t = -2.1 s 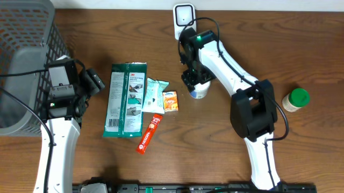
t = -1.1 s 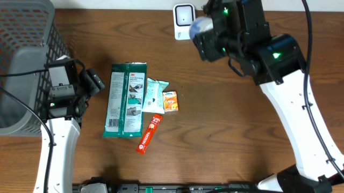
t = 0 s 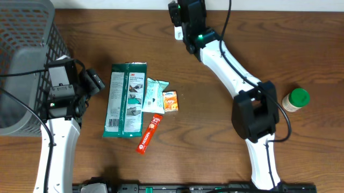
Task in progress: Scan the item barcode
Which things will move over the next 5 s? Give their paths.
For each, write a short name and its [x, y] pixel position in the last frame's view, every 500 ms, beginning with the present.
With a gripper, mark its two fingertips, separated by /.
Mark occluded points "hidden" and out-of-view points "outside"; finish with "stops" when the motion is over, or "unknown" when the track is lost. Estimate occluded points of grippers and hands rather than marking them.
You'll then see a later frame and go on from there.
white tub with blue label: hidden hidden hidden hidden hidden hidden [281, 53] [275, 74] [277, 87] [290, 92] [297, 92]
robot's right gripper: [176, 2]/outside [176, 9]/[193, 4] [182, 10]/[199, 5] [182, 9]/[199, 4] [181, 15]/[199, 9] [236, 17]/[260, 12] [276, 55]/[298, 56] [263, 76]/[282, 78] [267, 86]/[286, 87] [280, 91]/[299, 92] [287, 88]/[313, 93]

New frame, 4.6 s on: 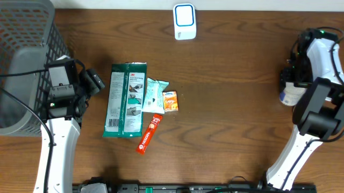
white tub with blue label: [293, 93] [299, 91] [301, 90] hidden [301, 90] stops
small orange tissue pack: [170, 101] [170, 101] [170, 101] [170, 101] [170, 101] [170, 101] [170, 102] [170, 102] [184, 98] [197, 96] [196, 96]
robot's right gripper: [283, 92]/[302, 94] [287, 88]/[312, 94] [297, 71]/[325, 76] [254, 44]/[275, 51] [182, 64]/[200, 65] [173, 92]/[184, 91] [172, 94]/[182, 93] [168, 101]/[176, 101] [177, 101]/[177, 101] [200, 94]/[201, 94] [197, 85]/[197, 85]

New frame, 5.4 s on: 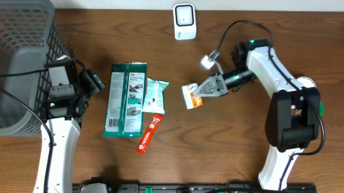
small orange tissue pack: [192, 96] [202, 107] [213, 101] [212, 99] [211, 97] [211, 95] [211, 95] [211, 95] [206, 96] [201, 96] [198, 96]
robot's right gripper: [194, 94]/[194, 94] [202, 105]/[205, 105] [194, 98]/[217, 96] [192, 95]/[215, 92] [215, 68]/[240, 69] [221, 78]/[244, 84] [205, 89]/[226, 94] [196, 94]/[218, 97] [186, 94]/[208, 96] [193, 87]/[210, 89] [199, 90]/[211, 93]

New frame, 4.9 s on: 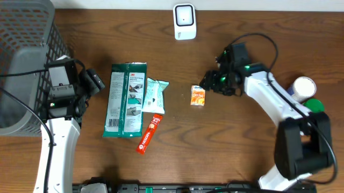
small orange tissue pack: [198, 96] [198, 96] [198, 95] [200, 86] [212, 75] [231, 63] [247, 54] hidden [190, 5] [187, 19] [190, 20]
robot's right gripper: [201, 85]/[213, 89] [200, 95]/[208, 98] [201, 95]/[201, 95] [209, 77]/[209, 77] [207, 82]/[207, 82] [224, 87]/[224, 87] [247, 41]/[247, 41] [204, 5]/[204, 5] [187, 6]/[187, 6] [184, 15]/[184, 15] [188, 16]/[188, 16]

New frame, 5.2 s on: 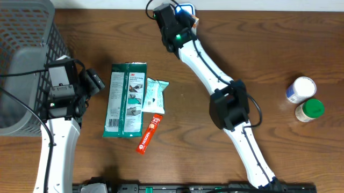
small orange tissue pack: [191, 21] hidden [255, 76] [269, 99] [280, 117] hidden [280, 117] stops
robot's right gripper: [190, 18]/[190, 18] [226, 36]/[226, 36] [260, 73]/[260, 73] [260, 94]/[287, 91] [244, 86]/[265, 86] [206, 94]/[209, 94] [146, 117]/[164, 110] [152, 95]/[174, 91] [153, 91]/[170, 92] [154, 97]/[156, 97] [164, 91]/[164, 91]

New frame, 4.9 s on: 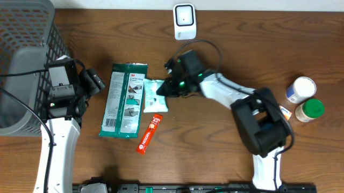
pale mint wipes packet: [155, 95] [183, 90] [195, 100] [197, 106] [197, 108] [197, 109] [197, 109] [195, 111] [191, 114] [194, 114] [195, 114]
robot's right gripper: [159, 92]/[159, 92] [186, 86]/[186, 86] [199, 96]/[199, 96] [200, 104]/[200, 104] [200, 104]/[200, 104] [200, 104]/[200, 104] [200, 104]/[200, 104] [197, 105]/[197, 105] [195, 108]/[195, 108] [197, 109]/[197, 109] [199, 108]/[199, 108]

